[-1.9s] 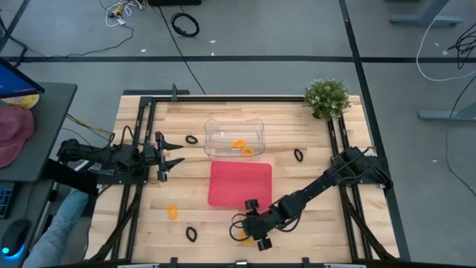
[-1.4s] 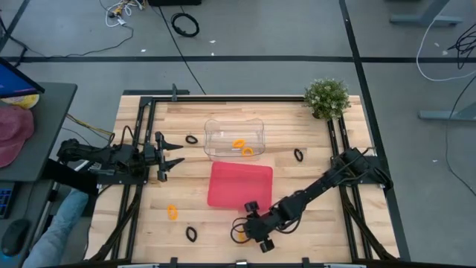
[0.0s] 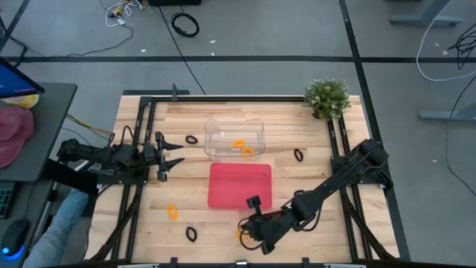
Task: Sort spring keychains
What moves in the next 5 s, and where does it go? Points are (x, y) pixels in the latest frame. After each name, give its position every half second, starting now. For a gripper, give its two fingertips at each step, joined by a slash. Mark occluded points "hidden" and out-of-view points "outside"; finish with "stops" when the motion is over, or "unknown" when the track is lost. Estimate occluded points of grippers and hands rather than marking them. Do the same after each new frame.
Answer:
orange spring keychain: (242, 234) (235, 214) (230, 184) (227, 154) (227, 134) (229, 139) (229, 141) (228, 140) stops
robot's right gripper: (242, 228)/(242, 228) (237, 209)/(237, 209) (232, 178)/(232, 178) (231, 147)/(231, 147) (231, 128)/(231, 128) (231, 127)/(232, 122) (239, 151)/(239, 140) (242, 170)/(240, 161) (247, 179)/(246, 170) (248, 175)/(248, 166) (247, 174)/(246, 165)

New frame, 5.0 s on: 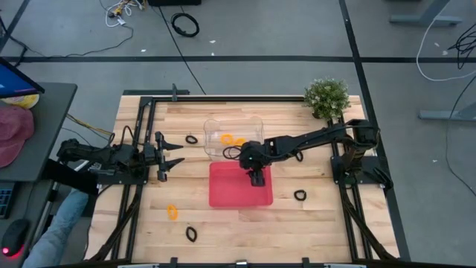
black spring keychain: (298, 155) (298, 155) (298, 155) (298, 155) (298, 155) (298, 155) (299, 154) hidden hidden hidden (270, 132)
robot's right gripper: (247, 174)/(246, 165) (249, 173)/(249, 165) (263, 170)/(264, 161) (285, 153)/(290, 147) (294, 150)/(301, 145) (297, 154)/(303, 150) (295, 156)/(301, 152) (299, 154)/(300, 154) (289, 137)/(290, 137) (272, 129)/(272, 128) (269, 127)/(269, 127)

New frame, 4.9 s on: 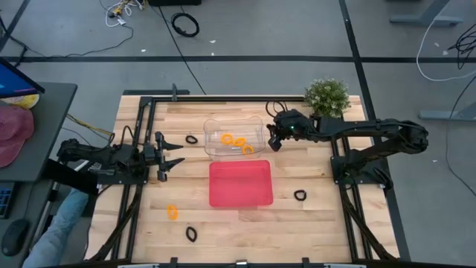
black spring keychain: (271, 132) (266, 132) (258, 142) (254, 161) (254, 175) (253, 174) (252, 176) (250, 179) stops
robot's right gripper: (270, 128)/(270, 128) (265, 128)/(265, 128) (257, 139)/(257, 138) (252, 157)/(252, 157) (252, 175)/(252, 175) (251, 172)/(251, 170) (251, 174)/(252, 167) (256, 179)/(256, 167) (278, 192)/(277, 181) (293, 192)/(295, 184) (302, 194)/(305, 187)

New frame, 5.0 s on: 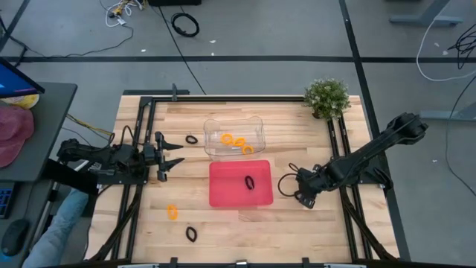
black spring keychain: (300, 195) hidden hidden hidden hidden (258, 178) (259, 176) (258, 177) (254, 183) (248, 191) (248, 191)
robot's right gripper: (302, 194)/(305, 187) (307, 189)/(308, 187) (292, 167)/(292, 167) (260, 177)/(260, 177) (260, 177)/(260, 177) (259, 173)/(259, 171) (258, 176)/(259, 168) (258, 177)/(259, 166) (258, 176)/(259, 166) (258, 175)/(258, 165) (257, 173)/(258, 161)

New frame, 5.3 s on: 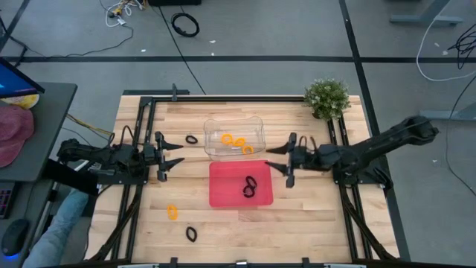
robot's left gripper: (183, 147)/(184, 158) (183, 147)/(184, 158) (183, 147)/(184, 158) (183, 147)/(184, 158) (183, 147)/(184, 158) (183, 147)/(184, 158) (183, 146)/(184, 157) (177, 133)/(182, 143) (172, 126)/(178, 135) (166, 120)/(172, 129) (164, 120)/(170, 130)
robot's right gripper: (264, 163)/(265, 152) (293, 153)/(293, 142) (318, 148)/(316, 137) (313, 152)/(311, 141) (306, 160)/(304, 149) (300, 166)/(298, 155) (299, 166)/(298, 155) (299, 158)/(299, 148) stops

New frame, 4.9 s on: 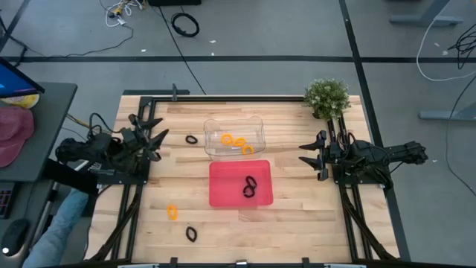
robot's left gripper: (163, 119)/(169, 129) (175, 122)/(180, 132) (186, 125)/(191, 134) (188, 128)/(194, 136) (184, 130)/(190, 137) (183, 133)/(190, 139) (183, 132)/(190, 138) (186, 135)/(192, 140) (188, 136)/(193, 141) (191, 140)/(191, 140) (187, 136)/(187, 136)

